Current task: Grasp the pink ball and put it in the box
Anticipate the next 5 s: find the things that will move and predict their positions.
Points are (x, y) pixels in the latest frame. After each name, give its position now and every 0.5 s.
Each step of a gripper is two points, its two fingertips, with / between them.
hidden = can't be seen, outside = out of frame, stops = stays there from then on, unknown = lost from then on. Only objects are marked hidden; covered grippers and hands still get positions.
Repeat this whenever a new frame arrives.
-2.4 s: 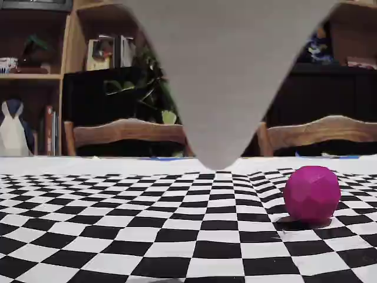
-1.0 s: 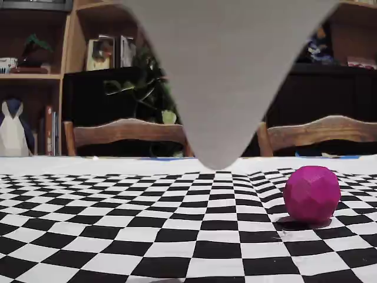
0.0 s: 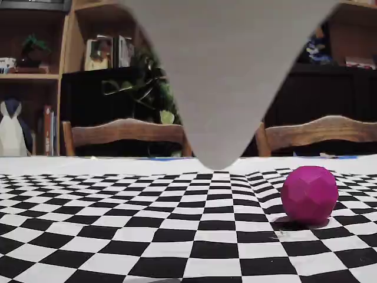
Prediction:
pink faceted ball: (309, 195) (309, 195) (309, 195) (305, 195) (297, 195) (288, 196) (279, 196) (267, 196) (243, 196) (201, 197) (181, 198)
white robot gripper: (216, 167)/(213, 163) (216, 162)/(213, 157) (216, 157)/(213, 152) (213, 64)/(209, 60) outside outside outside outside outside outside outside

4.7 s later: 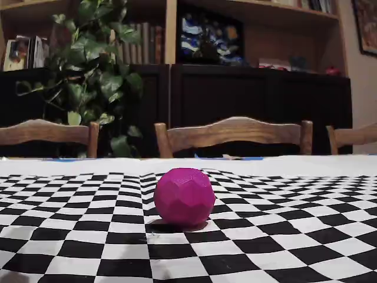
pink faceted ball: (184, 198) (178, 198) (172, 198) (173, 197) (179, 197) (180, 197) (172, 197) (164, 197) (164, 197) (164, 197) (168, 197)
white robot gripper: outside outside (232, 25)/(105, 31) (233, 40)/(105, 44) (233, 64)/(105, 65) (234, 87)/(105, 86) (234, 108)/(107, 106) (234, 130)/(108, 126) (233, 140)/(111, 136) (232, 150)/(114, 146) (231, 160)/(118, 157)

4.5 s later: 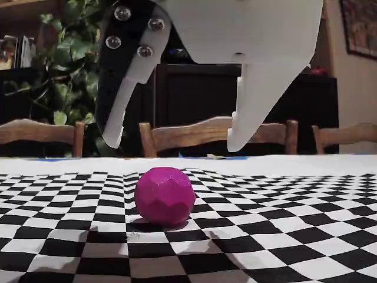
pink faceted ball: (164, 197) (168, 197) (172, 197) (174, 197) (174, 197) (174, 197) (174, 197) (174, 197) (174, 197) (184, 196) (196, 184)
white robot gripper: (232, 150)/(114, 146) (231, 160)/(118, 157) (230, 171)/(122, 167) (229, 180)/(125, 176) (229, 187)/(126, 183) (229, 193)/(127, 189) (229, 196)/(128, 192) (229, 197)/(128, 193) (229, 198)/(128, 194) (229, 198)/(143, 196) (230, 187)/(162, 188)

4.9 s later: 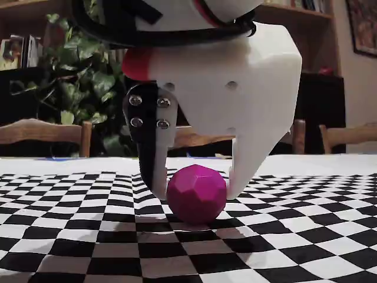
pink faceted ball: (196, 195) (195, 142) (194, 90) (194, 69) (194, 52) (194, 38) (194, 25) (194, 40) (194, 63) (194, 85) (194, 100)
white robot gripper: (230, 198)/(163, 198) (229, 146)/(162, 147) (227, 94)/(161, 95) (227, 73)/(161, 74) (227, 56)/(161, 57) (227, 42)/(160, 44) (227, 28)/(160, 30) (228, 44)/(159, 46) (229, 68)/(158, 69) (230, 90)/(157, 91) (230, 104)/(158, 105)

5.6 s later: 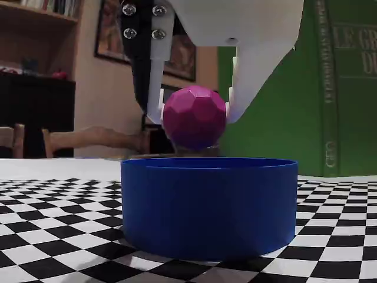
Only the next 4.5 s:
white robot gripper: (230, 121)/(158, 123) (229, 123)/(159, 124) (229, 125)/(159, 126) (224, 69)/(120, 56) (219, 24)/(88, 0) outside outside outside outside (215, 165)/(212, 160)

